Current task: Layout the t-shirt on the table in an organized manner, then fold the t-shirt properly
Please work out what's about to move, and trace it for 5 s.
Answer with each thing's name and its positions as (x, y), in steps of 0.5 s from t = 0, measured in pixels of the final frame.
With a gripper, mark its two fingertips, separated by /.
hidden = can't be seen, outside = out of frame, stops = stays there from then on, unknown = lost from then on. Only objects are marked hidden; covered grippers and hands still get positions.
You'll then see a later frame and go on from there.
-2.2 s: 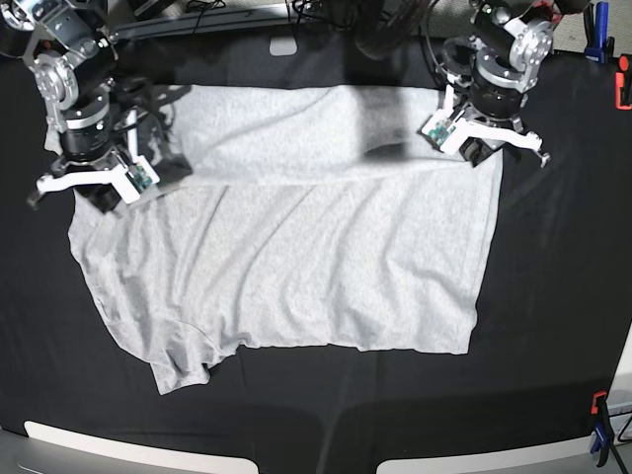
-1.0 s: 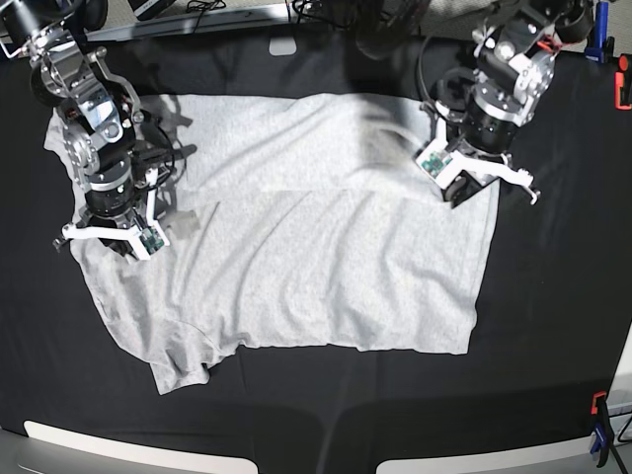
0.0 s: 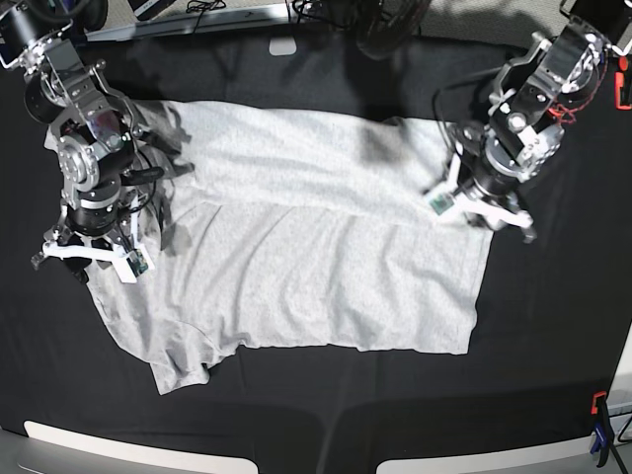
light grey t-shirt: (270, 230) (270, 230) (270, 230) (270, 230) (270, 230) (270, 230) (273, 211) (278, 188) (283, 178) (286, 171) (286, 171)
robot's left gripper: (486, 231)/(472, 212) (486, 200)/(472, 179) (478, 151)/(465, 132) (479, 148)/(468, 130) (476, 147)/(469, 135) (476, 141)/(473, 138) (497, 121)/(496, 120) (508, 86)/(507, 85) (525, 81)/(515, 65) (548, 84)/(534, 67) (529, 267)/(507, 253)
robot's right gripper: (107, 266)/(87, 280) (141, 196)/(121, 214) (111, 94)/(98, 114) (106, 92)/(94, 113) (124, 103)/(114, 116) (114, 104)/(111, 108) (96, 90)/(95, 91) (84, 66)/(83, 67) (79, 33)/(66, 59) (108, 78)/(88, 103) (132, 259)/(100, 275)

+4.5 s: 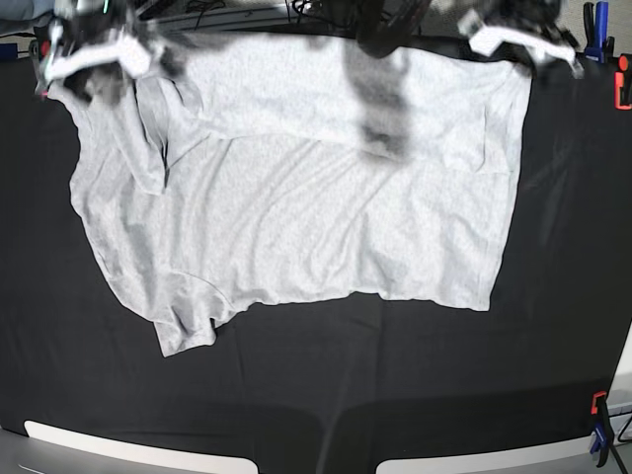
light grey t-shirt: (286, 171) (286, 171) (286, 171) (286, 171) (286, 171) (286, 171) (286, 171) (286, 171) (286, 173) (286, 169) (286, 148)
robot's left gripper: (548, 84)/(534, 67) (529, 267)/(507, 253) (490, 311)/(470, 299) (507, 313)/(491, 314) (512, 322)/(496, 324) (512, 307)/(497, 309) (476, 294)/(461, 296) (475, 298)/(474, 298) (479, 324)/(478, 324) (502, 288)/(501, 288) (524, 217)/(523, 216)
robot's right gripper: (108, 78)/(88, 103) (132, 259)/(100, 275) (184, 366)/(156, 371) (172, 345)/(145, 346) (170, 326)/(158, 326) (159, 319)/(158, 319) (159, 318)/(159, 318) (158, 317)/(158, 317) (161, 337)/(160, 337) (143, 287)/(143, 287) (59, 211)/(59, 211)

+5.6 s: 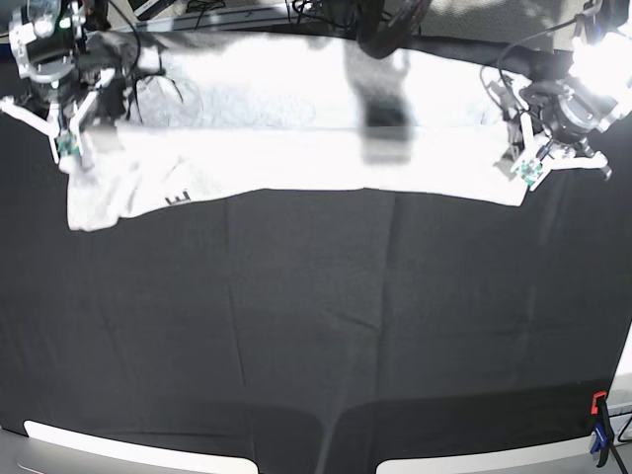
light grey t-shirt: (285, 121) (285, 118) (285, 117) (285, 117) (285, 117) (285, 117) (285, 117) (285, 117) (297, 120) (317, 127) (336, 131)
robot's left gripper: (539, 161)/(538, 160) (535, 137)/(534, 136) (592, 141)/(561, 122) (581, 202)/(546, 191) (581, 159)/(565, 161) (554, 139)/(545, 142) (503, 123)/(492, 123) (498, 125)/(491, 126) (487, 127)/(486, 127) (550, 150)/(549, 150) (595, 191)/(593, 191)
robot's right gripper: (72, 131)/(72, 132) (73, 112)/(72, 112) (48, 79)/(23, 89) (79, 115)/(52, 124) (124, 105)/(97, 115) (133, 110)/(105, 122) (132, 113)/(104, 126) stops

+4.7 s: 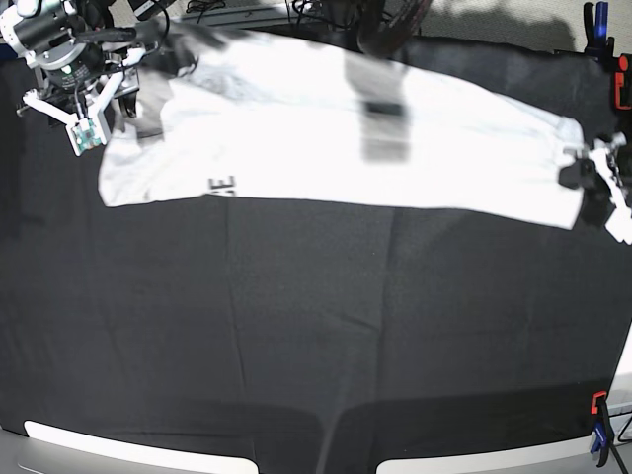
light grey t-shirt: (325, 129) (343, 131) (309, 124) (303, 123) (300, 122) (300, 122) (300, 122) (283, 131) (239, 153) (211, 171) (244, 177)
robot's left gripper: (567, 180)/(566, 180) (585, 185)/(584, 184) (481, 168)/(479, 167) (403, 155)/(401, 154) (378, 150)/(356, 134) stops
robot's right gripper: (132, 115)/(104, 127) (132, 115)/(104, 128) (132, 116)/(104, 128) (121, 117)/(93, 129) (121, 119)/(92, 132) (164, 117)/(144, 123) (180, 112)/(164, 118) (204, 120)/(188, 124) (157, 169)/(156, 169) (69, 217)/(67, 217) (197, 225)/(194, 227)

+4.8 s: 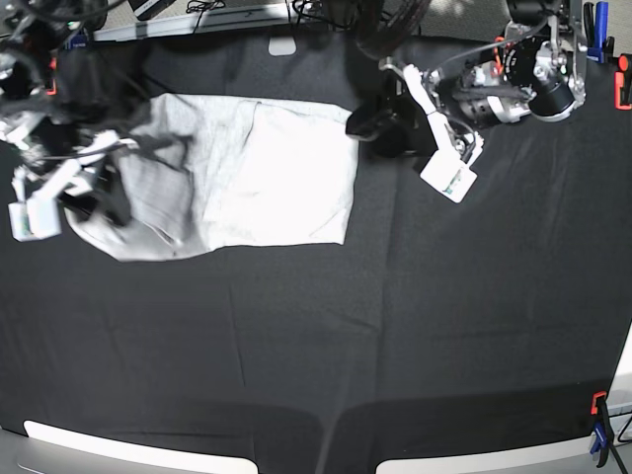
light grey t-shirt: (224, 177) (273, 178) (277, 177) (282, 176) stops
robot's left gripper: (378, 150)/(356, 134) (378, 149)/(357, 132) (420, 154)/(395, 137) (373, 166)/(347, 143) (239, 176)/(215, 151) (319, 124)/(298, 103) (351, 126)/(330, 106) (354, 127)/(333, 108) (423, 198)/(394, 183) (376, 199)/(346, 182) (270, 174)/(245, 153)
robot's right gripper: (128, 229)/(126, 230) (286, 229)/(283, 231) (375, 225)/(348, 244) (212, 262)/(184, 274) (46, 261)/(21, 264) (188, 227)/(164, 242) (328, 223)/(309, 238) (374, 327)/(354, 342) (352, 343)/(332, 358) (249, 266)/(230, 281) (112, 248)/(92, 252)

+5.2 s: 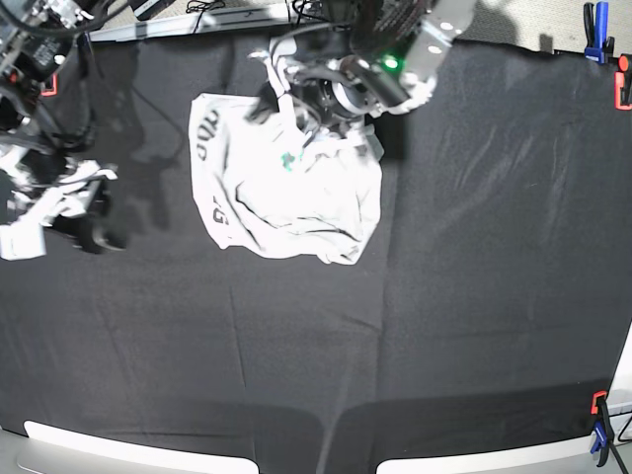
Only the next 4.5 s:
light grey t-shirt: (285, 178) (289, 179) (292, 182) (295, 187) (301, 189) (306, 189) stops
robot's left gripper: (292, 147)/(270, 129) (369, 144)/(346, 128) (378, 154)/(355, 139) (400, 197)/(377, 183) (399, 251)/(376, 237) (424, 246)/(400, 231) (465, 195)/(437, 186) (527, 63)/(499, 54) outside outside
robot's right gripper: (128, 248)/(108, 254) (205, 243)/(183, 255) (219, 269)/(201, 276) (225, 212)/(208, 218) (268, 148)/(250, 157) (234, 157)/(215, 165) (196, 94)/(174, 105) outside/(168, 7) outside outside

